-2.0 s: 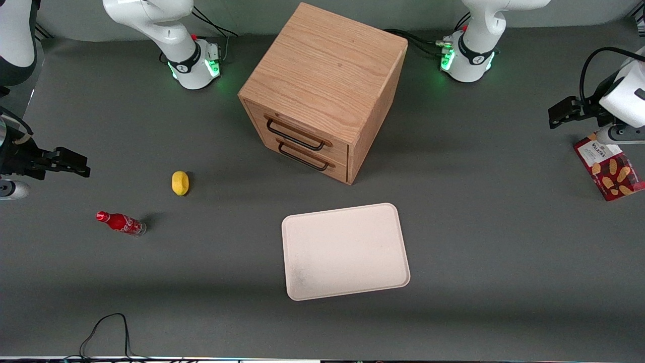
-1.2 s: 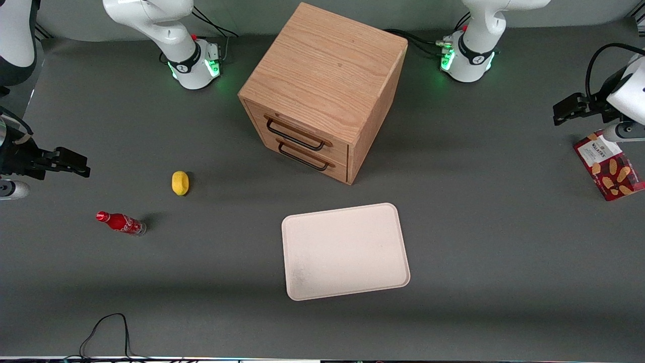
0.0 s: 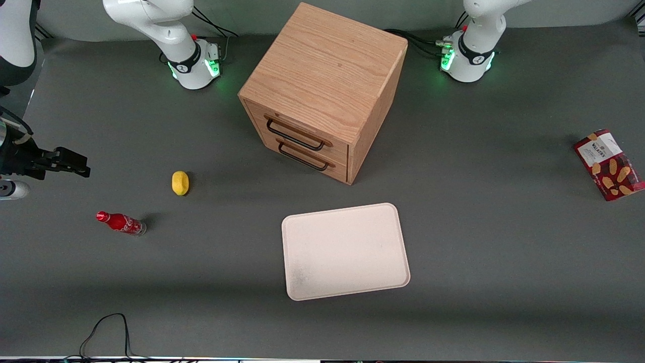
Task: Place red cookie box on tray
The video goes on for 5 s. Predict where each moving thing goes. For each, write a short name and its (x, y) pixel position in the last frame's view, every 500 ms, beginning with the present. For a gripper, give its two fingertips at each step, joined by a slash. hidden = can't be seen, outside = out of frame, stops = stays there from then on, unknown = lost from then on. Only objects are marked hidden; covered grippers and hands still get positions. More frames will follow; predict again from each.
red cookie box: (608, 165) (608, 165) (608, 165) (608, 165) (608, 165) (608, 165) (608, 165) (612, 166) (644, 151) (629, 157) (598, 165)
gripper: outside outside outside (630, 160)/outside (610, 163)/(631, 149) (605, 166)/(625, 153) (609, 163)/(616, 159) (616, 162)/(617, 162) outside outside (605, 162)/(606, 161)

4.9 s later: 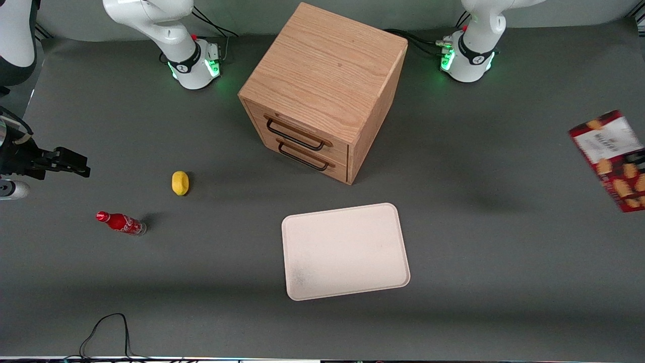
red cookie box: (617, 161) (482, 190) (410, 213) (398, 226) (395, 233) stops
gripper: (624, 159)/(625, 158) (484, 183)/(485, 183) (401, 210)/(402, 210) (396, 223)/(396, 223) (392, 231)/(393, 230) (393, 233)/(394, 233) (385, 235)/(400, 231) (379, 236)/(407, 228) (403, 224)/(434, 217) (471, 204)/(509, 198) (522, 179)/(563, 175)

